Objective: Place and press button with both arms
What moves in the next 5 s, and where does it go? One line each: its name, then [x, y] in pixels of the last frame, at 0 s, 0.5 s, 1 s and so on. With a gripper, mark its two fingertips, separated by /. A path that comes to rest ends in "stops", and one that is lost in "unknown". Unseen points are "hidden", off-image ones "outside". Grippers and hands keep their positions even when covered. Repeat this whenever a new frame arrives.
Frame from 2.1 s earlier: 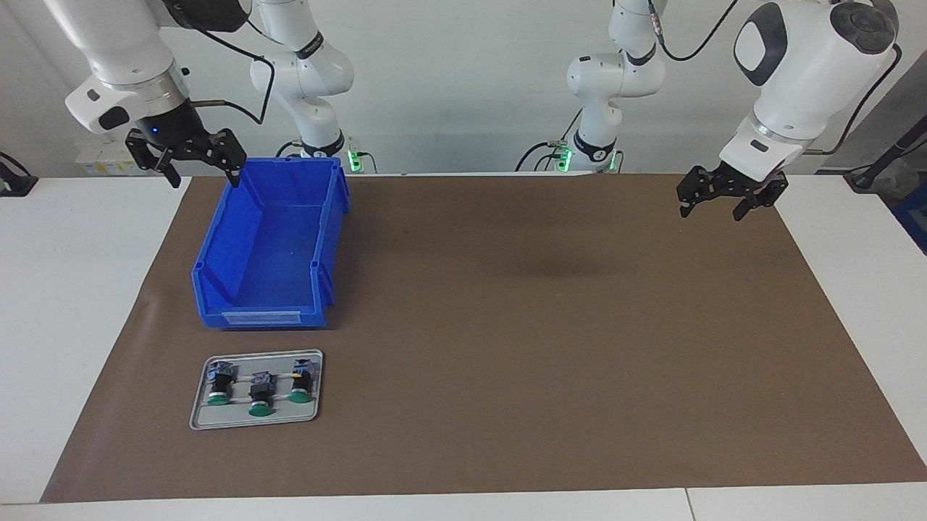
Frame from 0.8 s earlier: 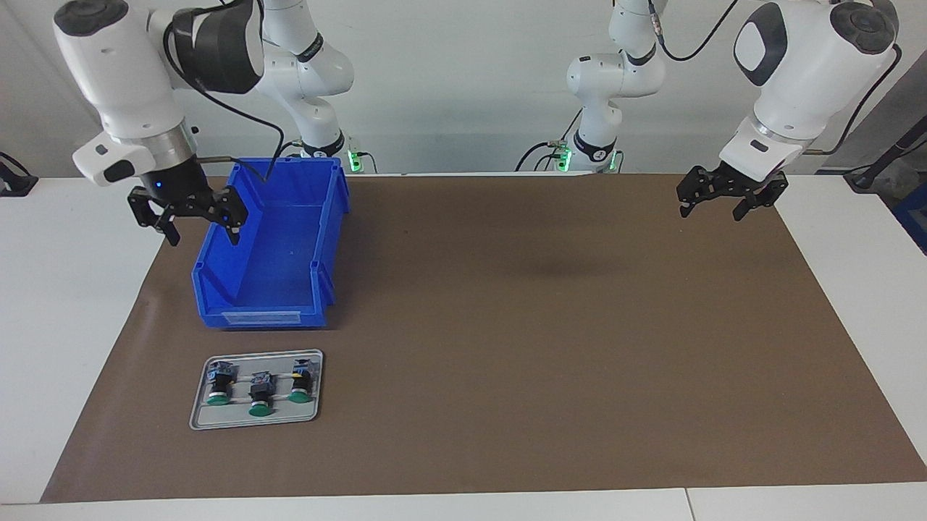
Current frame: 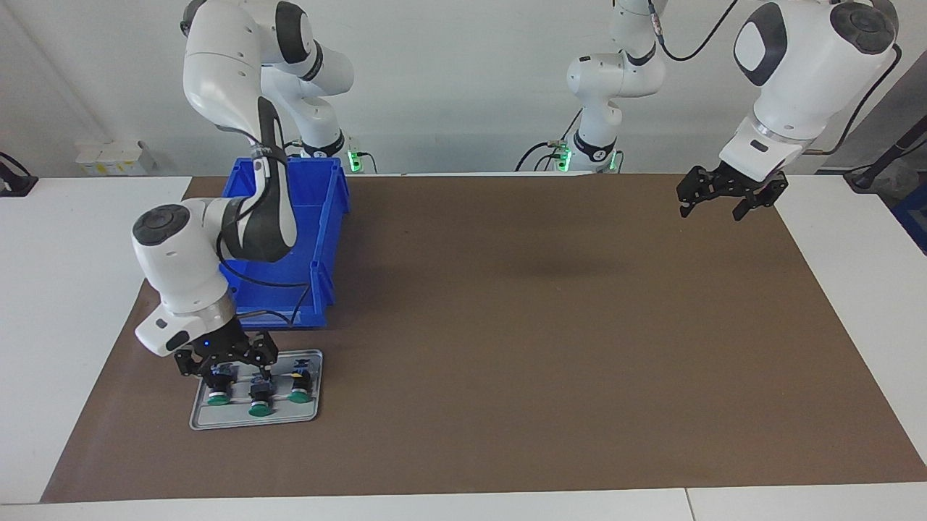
green push button: [261, 394] [261, 394] [261, 394] [268, 382] [277, 368] [286, 354] [369, 330] [470, 302] [512, 292] stops
robot's left gripper: [687, 212]/[737, 215] [687, 212]/[737, 215] [687, 212]/[737, 215] [687, 212]/[737, 215] [687, 212]/[737, 215] [687, 212]/[737, 215] [687, 212]/[737, 215] [686, 212]/[736, 215] [686, 213]/[736, 216] [672, 210]/[724, 228] [638, 207]/[680, 237]
robot's right gripper: [214, 385]/[264, 378] [229, 402]/[271, 393] [239, 399]/[279, 390] [251, 396]/[275, 390] [241, 396]/[262, 392] [267, 353]/[287, 357] [384, 313]/[395, 327] [487, 284]/[493, 298] [514, 289]/[519, 302] [514, 289]/[518, 301] [512, 268]/[523, 295]

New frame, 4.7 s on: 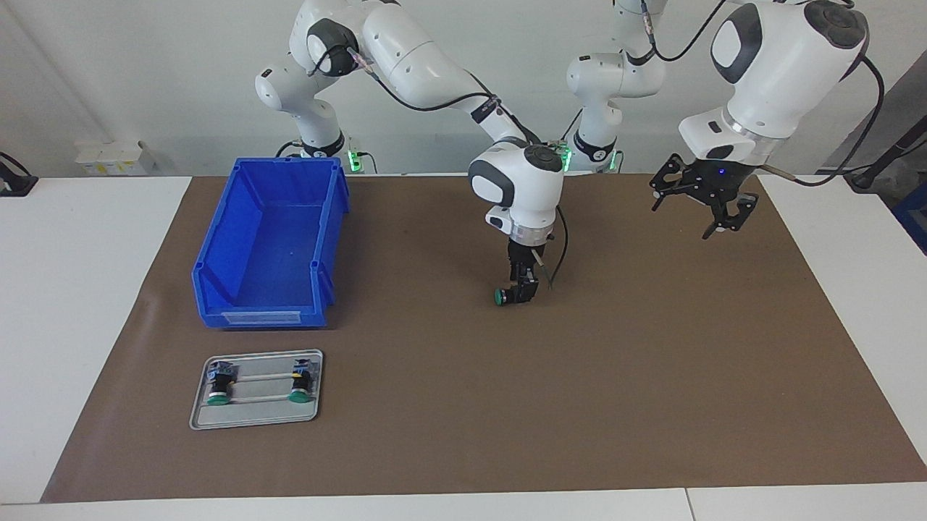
green push button: [513, 294] [513, 294] [513, 294] [513, 294] [513, 294] [513, 294] [513, 294] [511, 297] [511, 298] [531, 301] [578, 303]
robot's left gripper: [660, 208]/[707, 233] [622, 212]/[658, 245] [584, 239]/[609, 275] [522, 252]/[541, 287] [501, 275]/[519, 307] [500, 282]/[517, 314] [499, 285]/[515, 314] [501, 292]/[511, 311] [503, 297]/[508, 308] [507, 302]/[512, 313] [546, 308]/[554, 321]
robot's right gripper: [515, 283]/[521, 302] [492, 257]/[506, 285] [389, 244]/[413, 272] [277, 243]/[310, 265] [203, 221]/[246, 235] [165, 180]/[216, 188] [172, 173]/[224, 179] [173, 185]/[226, 190] stops

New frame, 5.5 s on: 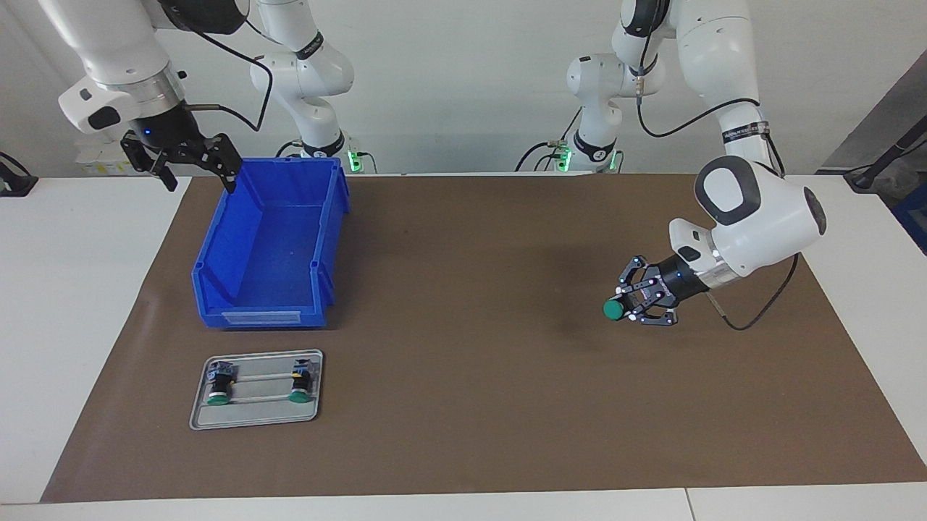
green push button: [626, 305] [608, 293] [590, 280] [572, 267] [560, 276] [550, 287] [539, 298] [533, 296] stops
robot's left gripper: [611, 303]/[619, 317] [608, 285]/[614, 299] [586, 267]/[591, 280] [560, 260]/[565, 273] [549, 265]/[555, 278] [531, 282]/[538, 295] [529, 295]/[536, 307] [526, 291]/[532, 302] [525, 289]/[532, 302] [524, 281]/[539, 307] [527, 278]/[545, 310]

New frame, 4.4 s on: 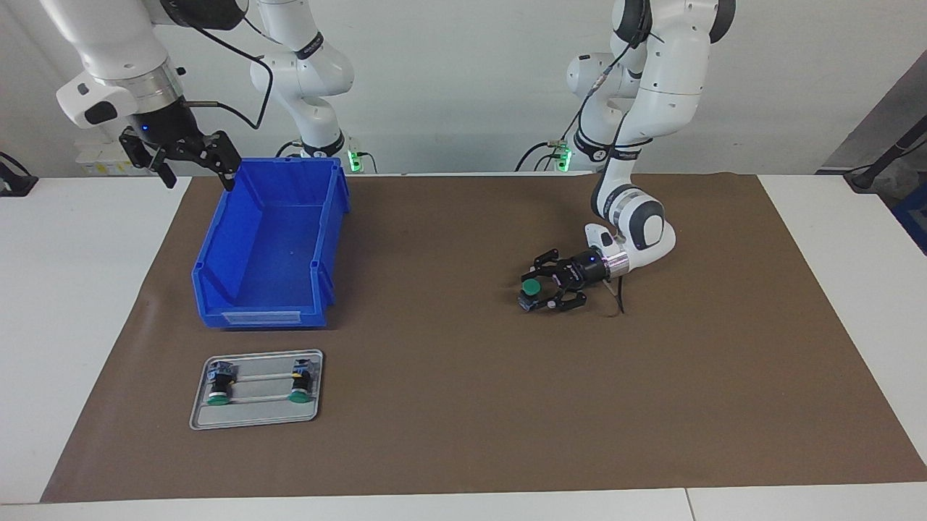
robot's left gripper: [524, 281]/[538, 306] [527, 278]/[545, 310] [531, 270]/[549, 306] [549, 249]/[565, 296] [565, 232]/[584, 284] [570, 226]/[606, 263] [535, 220]/[577, 243] [524, 247]/[541, 250] [530, 277]/[530, 277] stops

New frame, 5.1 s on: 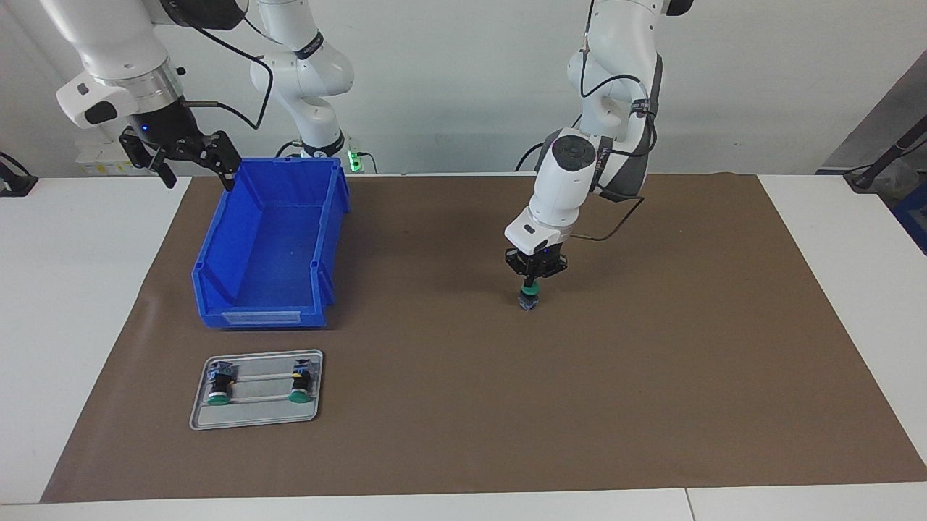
robot's left gripper: [527, 284]/[527, 284] [529, 283]/[529, 283] [588, 269]/[589, 269] [684, 240]/[690, 240] [679, 201]/[723, 205] [678, 206]/[730, 210] [699, 210]/[750, 211] [718, 210]/[770, 212] [702, 210]/[755, 215] stops
robot's right gripper: [174, 184]/[228, 187] [174, 184]/[228, 187] [174, 184]/[228, 187] [174, 184]/[228, 187] [187, 186]/[242, 187] [329, 233]/[378, 227] [466, 270]/[507, 277] [503, 288]/[539, 302] [511, 286]/[547, 300] [514, 294]/[543, 304] [520, 297]/[537, 303]

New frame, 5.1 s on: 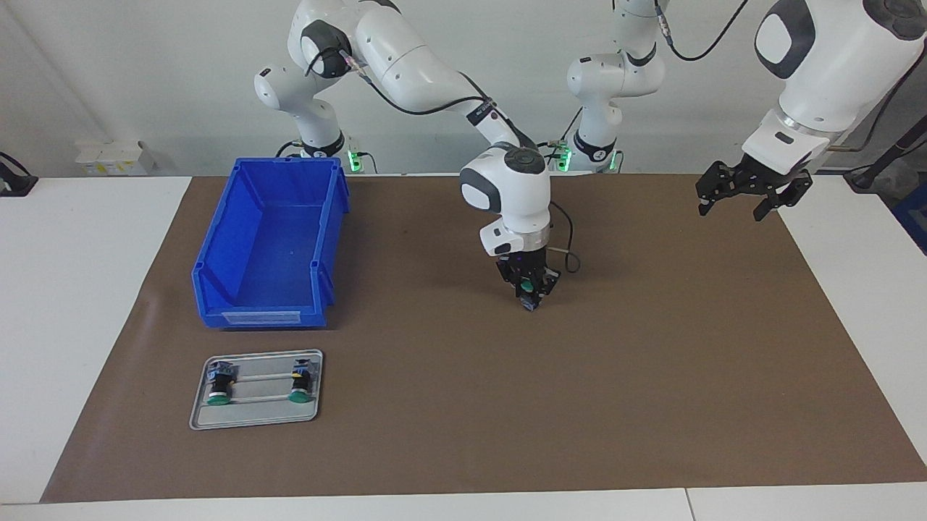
green push button: [529, 294] [497, 298] [364, 279] [256, 262] [267, 269] [275, 272] stops
robot's right gripper: [520, 297]/[537, 303] [491, 302]/[510, 308] [357, 281]/[379, 286] [235, 265]/[257, 265] [259, 276]/[278, 275] [269, 278]/[287, 278] [250, 275]/[290, 274] [207, 239]/[254, 240] [173, 190]/[226, 195] stops

